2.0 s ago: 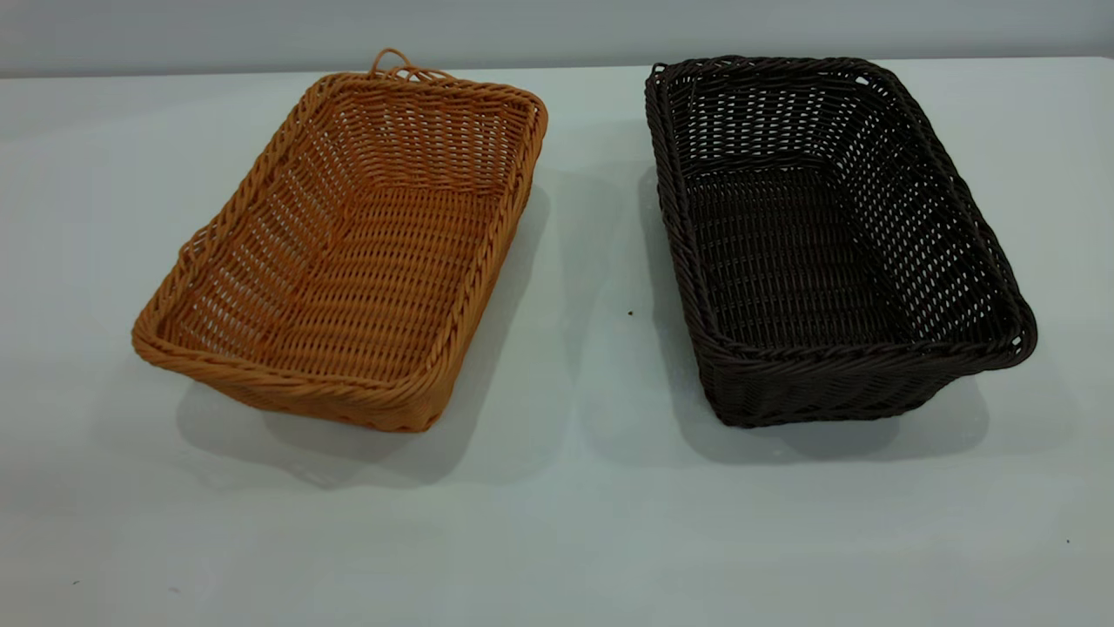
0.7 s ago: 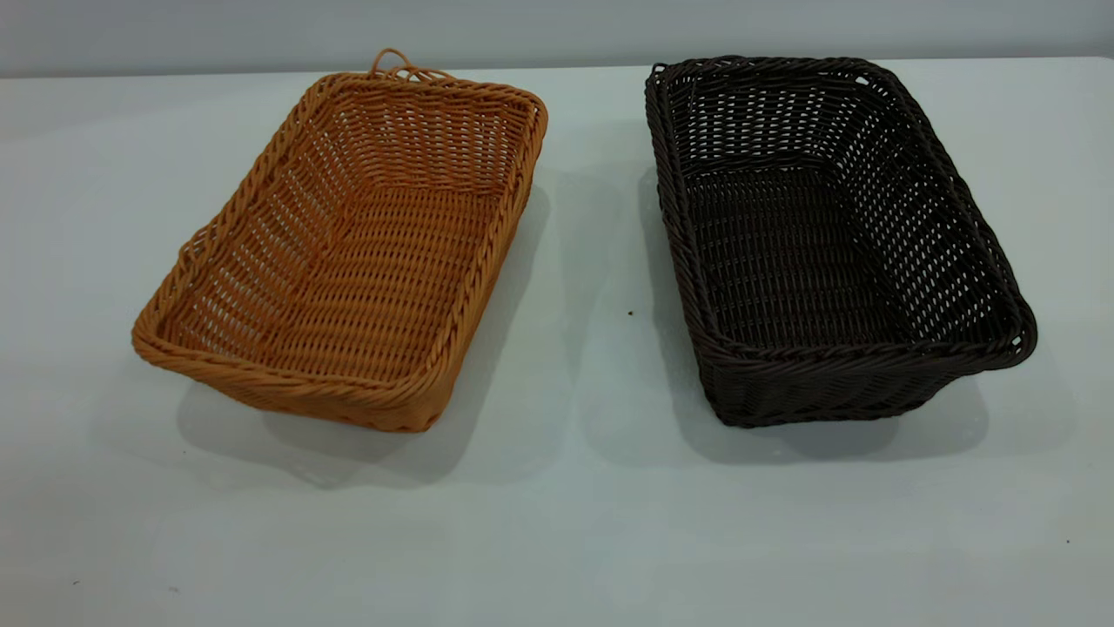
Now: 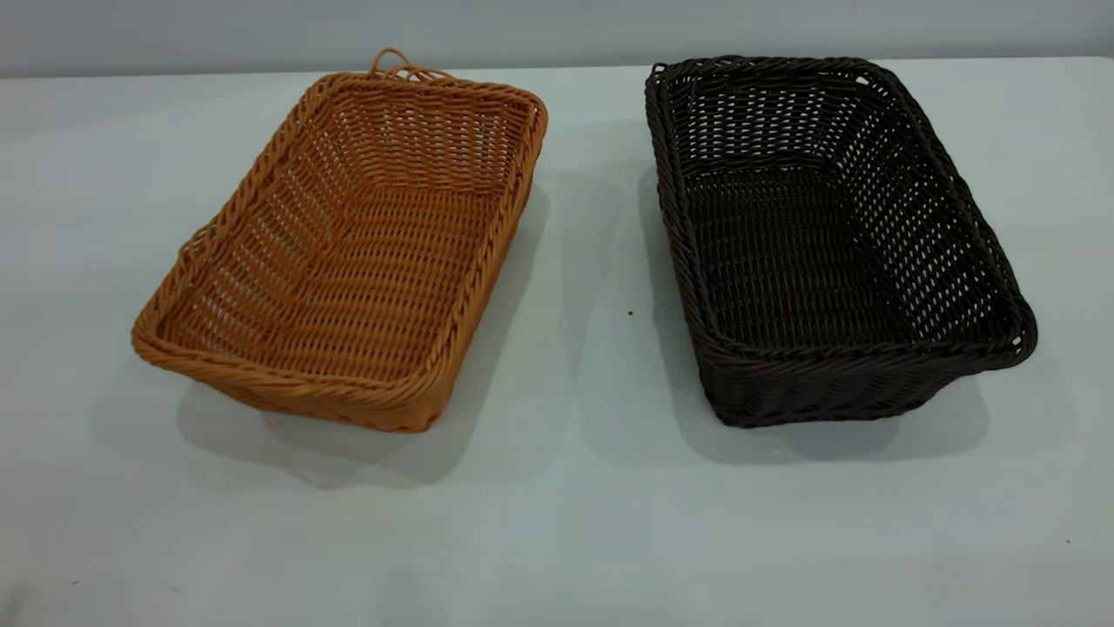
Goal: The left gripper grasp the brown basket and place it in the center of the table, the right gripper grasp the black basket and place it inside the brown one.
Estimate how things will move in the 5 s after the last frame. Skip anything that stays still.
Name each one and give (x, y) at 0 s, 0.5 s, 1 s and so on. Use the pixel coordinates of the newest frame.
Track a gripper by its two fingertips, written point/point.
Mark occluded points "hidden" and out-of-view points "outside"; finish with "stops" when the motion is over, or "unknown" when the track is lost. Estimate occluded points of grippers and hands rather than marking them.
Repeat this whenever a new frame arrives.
brown wicker basket: (355, 251) (355, 251) (355, 251) (355, 251) (356, 251) (362, 250) (368, 249) (357, 255) (440, 290) (475, 289) (506, 286)
black wicker basket: (825, 240) (825, 240) (825, 240) (825, 240) (824, 240) (820, 238) (815, 235) (802, 86) (880, 18) (896, 11) (904, 7)
robot's left gripper: outside outside outside outside (38, 118)/(121, 115) (226, 215)/(290, 219) (273, 282)/(292, 283) (272, 257)/(279, 261) (401, 216)/(403, 225) (487, 221)/(486, 231) (498, 194)/(499, 238)
robot's right gripper: outside (957, 211)/(1042, 285) (734, 299)/(794, 391) (776, 328)/(818, 404) (789, 363)/(824, 431) (788, 363)/(823, 430) (800, 384)/(811, 407) (840, 229)/(846, 240) (969, 70)/(976, 84) (974, 40)/(981, 55) (969, 24)/(976, 39)

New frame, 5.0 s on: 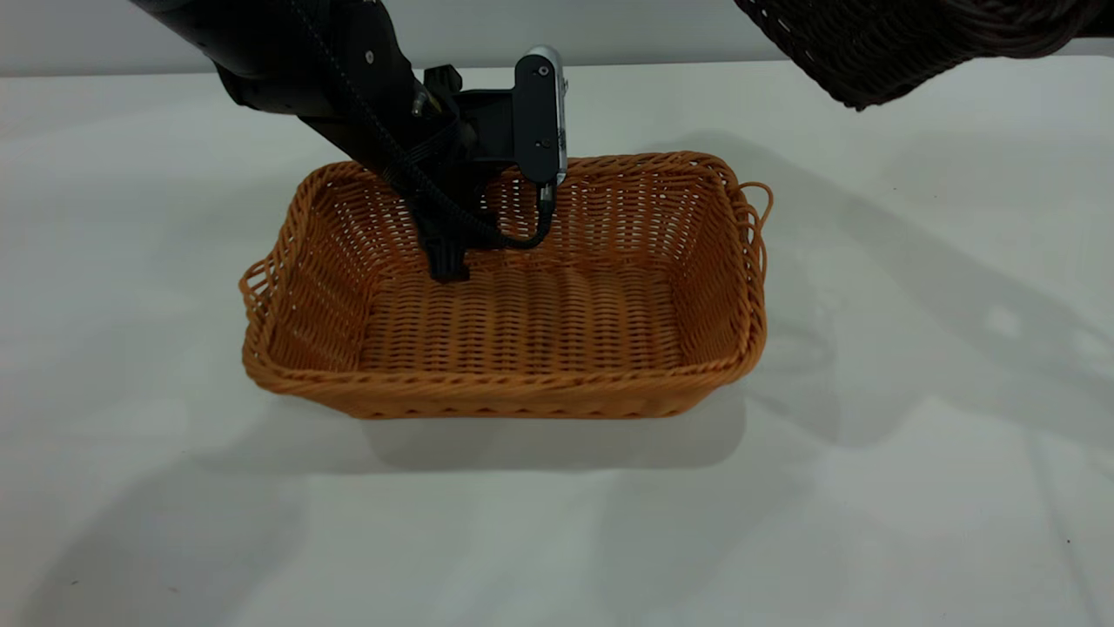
black wicker basket: (905, 7) (853, 16) (801, 24) (584, 144) (512, 223) (517, 233) stops
robot's left gripper: (499, 192)/(500, 239) (502, 42)/(508, 104) outside outside outside outside outside outside outside outside outside
robot's right gripper: (969, 21)/(975, 36) outside/(1010, 7) (896, 78)/(904, 90) (717, 205)/(728, 209) (720, 250)/(732, 252) (702, 258)/(767, 267) (754, 77)/(829, 79) outside outside outside outside

